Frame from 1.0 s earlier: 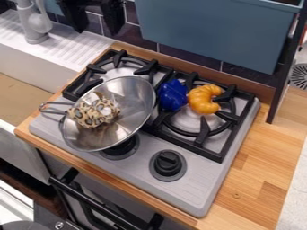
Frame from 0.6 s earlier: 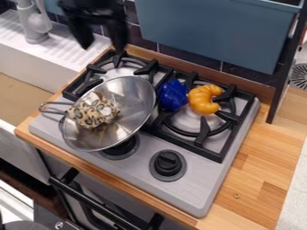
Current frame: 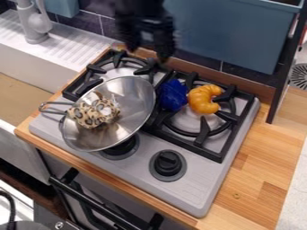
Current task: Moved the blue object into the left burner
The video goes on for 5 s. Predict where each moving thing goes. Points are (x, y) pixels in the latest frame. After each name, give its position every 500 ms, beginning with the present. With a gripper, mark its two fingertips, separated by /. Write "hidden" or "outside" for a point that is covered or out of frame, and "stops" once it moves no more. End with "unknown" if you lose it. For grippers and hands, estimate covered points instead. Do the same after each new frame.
blue toy berry cluster: (173, 95) (173, 95) (173, 95) (173, 95) (172, 95) (170, 95) (172, 90) (175, 82) (179, 75) (164, 65) (138, 54)
black robot gripper: (131, 51)/(163, 61) (160, 61)/(186, 79) (164, 69)/(185, 89) (159, 78)/(178, 98) (160, 87)/(178, 107) (161, 91)/(178, 109) (164, 87)/(182, 104) (167, 80)/(185, 97) (170, 74)/(189, 90) (155, 65)/(176, 80) (128, 54)/(150, 68)

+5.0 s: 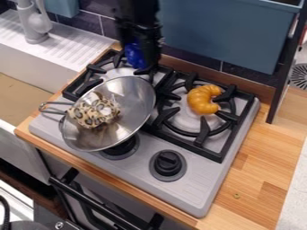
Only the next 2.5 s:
blue toy berry cluster: (138, 54) (119, 55) (110, 69) (110, 70) (111, 71) (112, 73)
black robot gripper: (128, 54)/(150, 68) (109, 55)/(131, 67) (99, 69)/(121, 79) (100, 63)/(123, 72) (100, 57)/(126, 65) (101, 51)/(128, 59)

